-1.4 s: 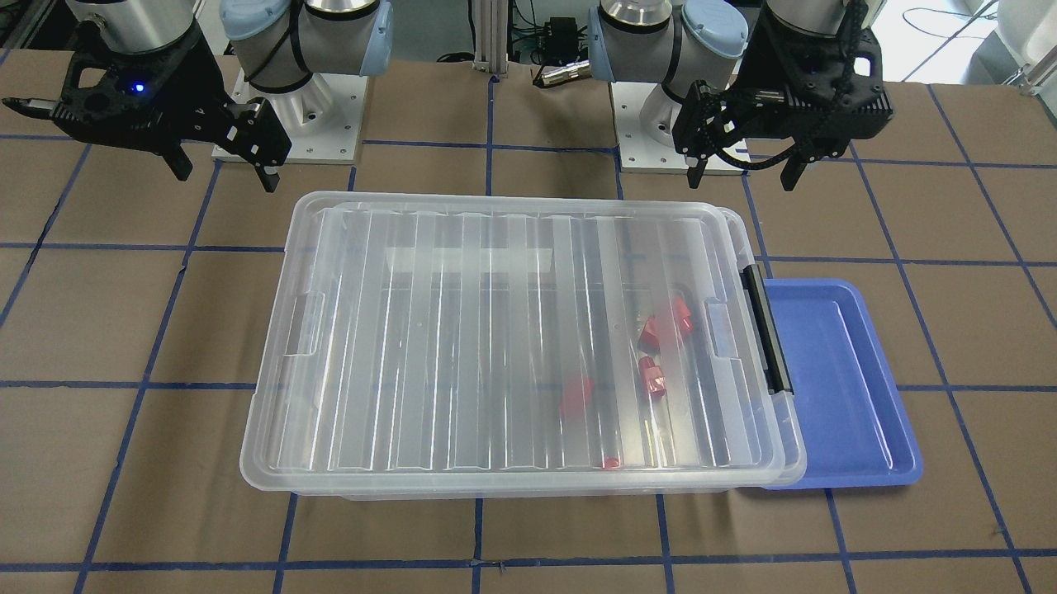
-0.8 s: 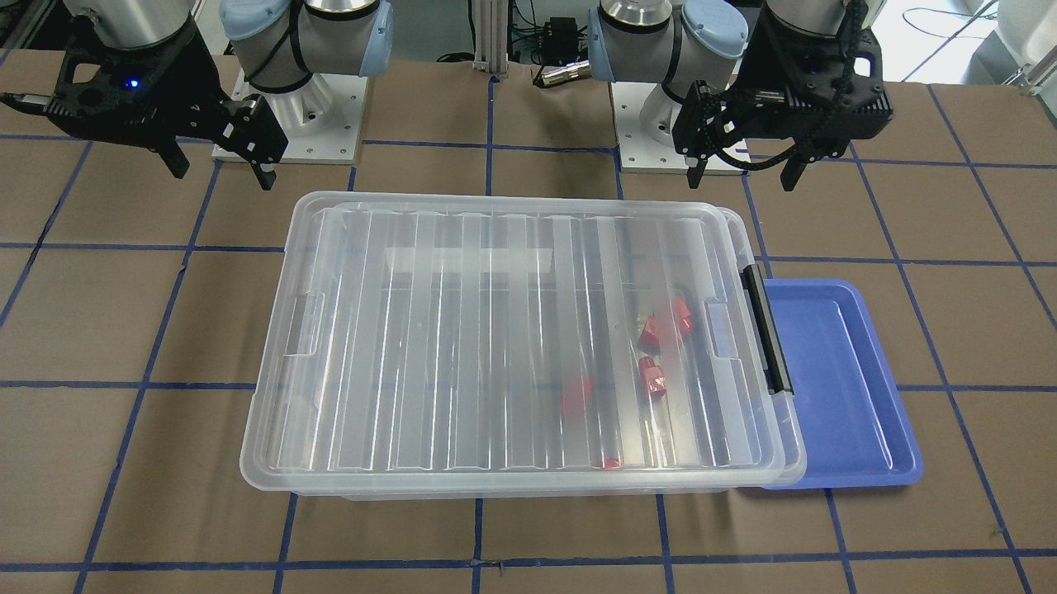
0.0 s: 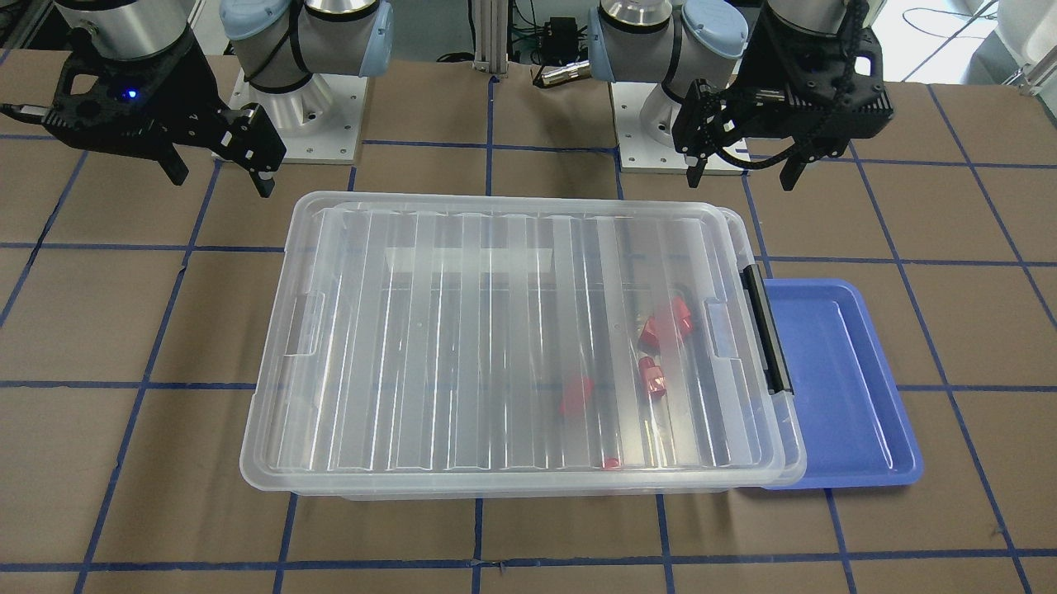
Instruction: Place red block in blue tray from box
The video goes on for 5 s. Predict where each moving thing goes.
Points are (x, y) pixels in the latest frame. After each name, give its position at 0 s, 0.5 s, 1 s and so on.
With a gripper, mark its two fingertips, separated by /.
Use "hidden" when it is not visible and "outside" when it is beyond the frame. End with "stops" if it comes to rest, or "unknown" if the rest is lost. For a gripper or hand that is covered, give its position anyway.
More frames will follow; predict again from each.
clear plastic box lid: (514, 338) (514, 338) (514, 338) (511, 338) (505, 338) (488, 338) (462, 338) (437, 338) (406, 337) (370, 336) (349, 335)
robot's left gripper: (780, 185)/(695, 182) (778, 197)/(693, 193) (781, 200)/(696, 197) (778, 195)/(693, 191) (776, 192)/(691, 188) (773, 192)/(689, 188) (773, 191)/(688, 187) (766, 205)/(683, 201) (756, 228)/(677, 226) (741, 252)/(666, 250) (716, 280)/(648, 281)
robot's right gripper: (266, 194)/(188, 182) (287, 219)/(215, 208) (292, 268)/(222, 257) (293, 301)/(224, 289) (292, 309)/(224, 297) (273, 312)/(203, 298) (235, 314)/(164, 297) (222, 314)/(149, 299) (184, 313)/(111, 297) (151, 308)/(74, 296) (123, 302)/(45, 292)

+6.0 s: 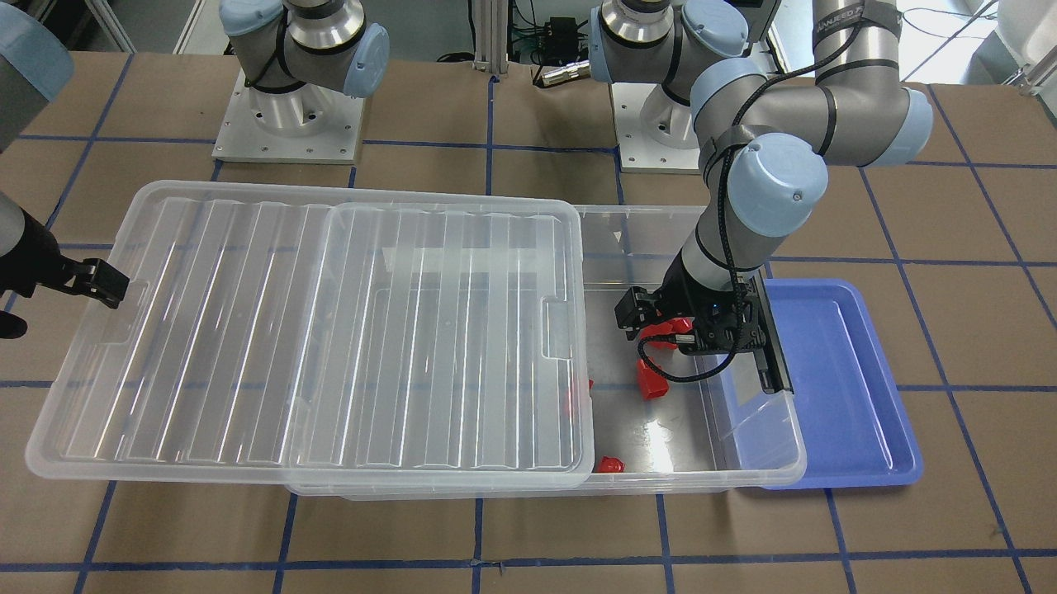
red block: (652, 378) (652, 378) (652, 379) (652, 380) (652, 382) (688, 364) (752, 330) (812, 300) (822, 329) (832, 357) (827, 370)
robot's left gripper: (689, 332)/(628, 335) (677, 341)/(620, 346) (672, 365)/(617, 371) (670, 380)/(619, 385) (657, 387)/(636, 389) (668, 367)/(646, 369) (712, 311)/(687, 313) (823, 298)/(800, 300) (857, 338)/(836, 338) (841, 368)/(821, 367) (842, 374)/(821, 372)
robot's right gripper: (112, 299)/(33, 288) (107, 293)/(27, 281) (92, 281)/(7, 267) (92, 273)/(7, 260) (92, 273)/(7, 259) (94, 273)/(9, 259) (97, 273)/(13, 259) (100, 273)/(16, 260) stops

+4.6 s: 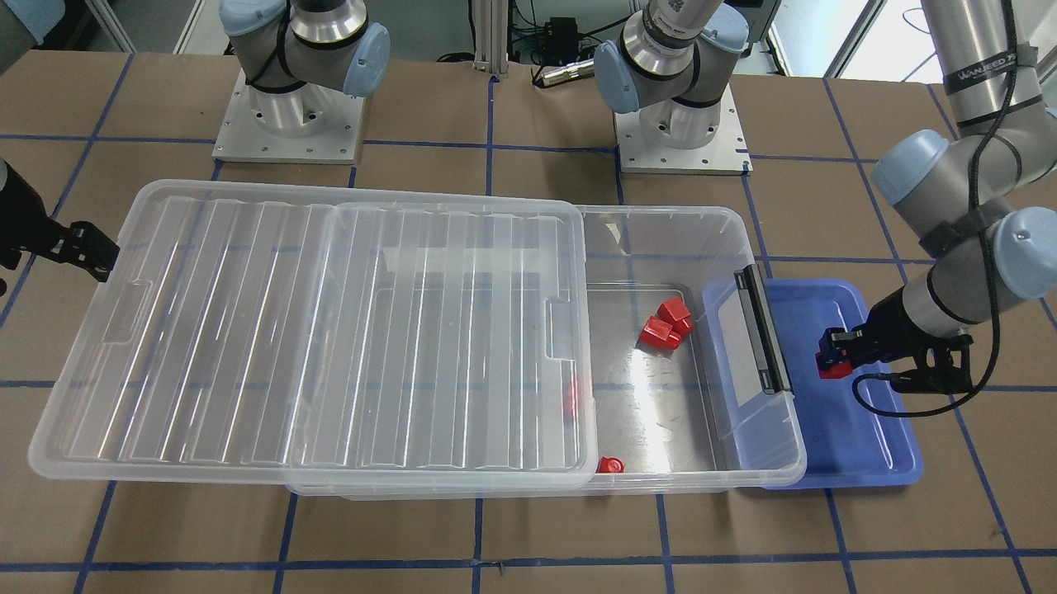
clear plastic box lid: (332, 333) (332, 333) (332, 333) (332, 333) (332, 333) (334, 333) (343, 333) (385, 336) (432, 338) (480, 340) (500, 340)
red block: (834, 361) (825, 371) (819, 378) stops
robot's left gripper: (841, 370)/(820, 370) (843, 373)/(821, 372) (880, 358)/(821, 354) (866, 303)/(797, 301) (777, 240)/(701, 243) (755, 225)/(676, 229) (754, 223)/(675, 227) (755, 215)/(675, 216) (770, 213)/(688, 201) (778, 204)/(694, 195) (785, 193)/(700, 189)
robot's right gripper: (103, 274)/(20, 262) (104, 276)/(21, 264) (99, 277)/(16, 265) (82, 276)/outside (73, 282)/outside (84, 287)/(8, 275) (102, 293)/(29, 281) (147, 302)/(73, 289) (195, 309)/(124, 293) (233, 312)/(165, 296) (264, 313)/(197, 297)

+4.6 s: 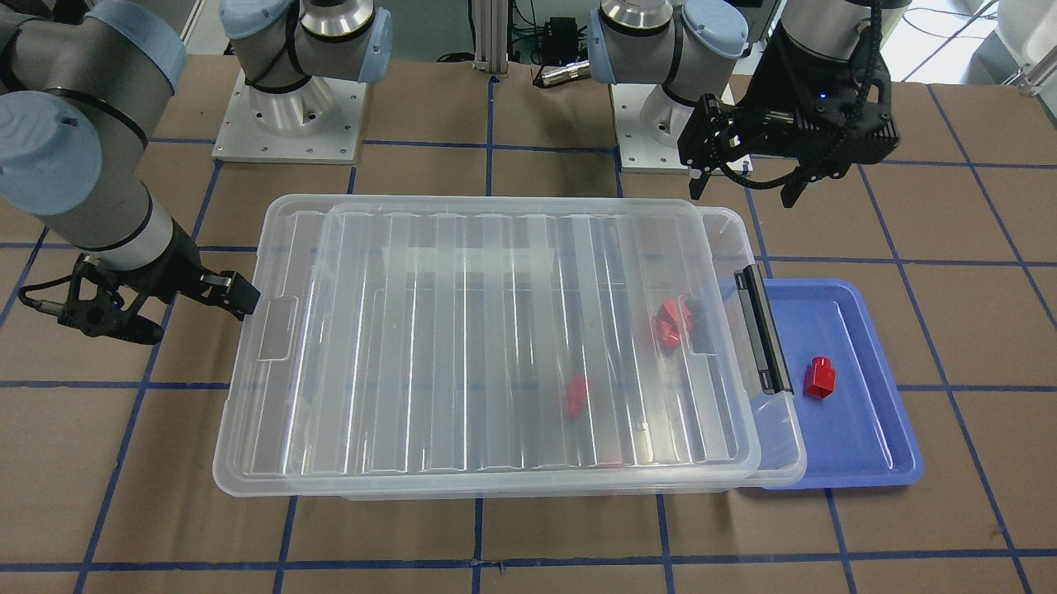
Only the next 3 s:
clear plastic box lid: (487, 340) (502, 340) (517, 340) stops
robot's right gripper: (239, 313)/(171, 296) (266, 312)/(199, 298) (274, 310)/(207, 297) (256, 278)/(183, 264) (264, 231)/(191, 218) (253, 194)/(177, 179) (251, 174)/(171, 158)

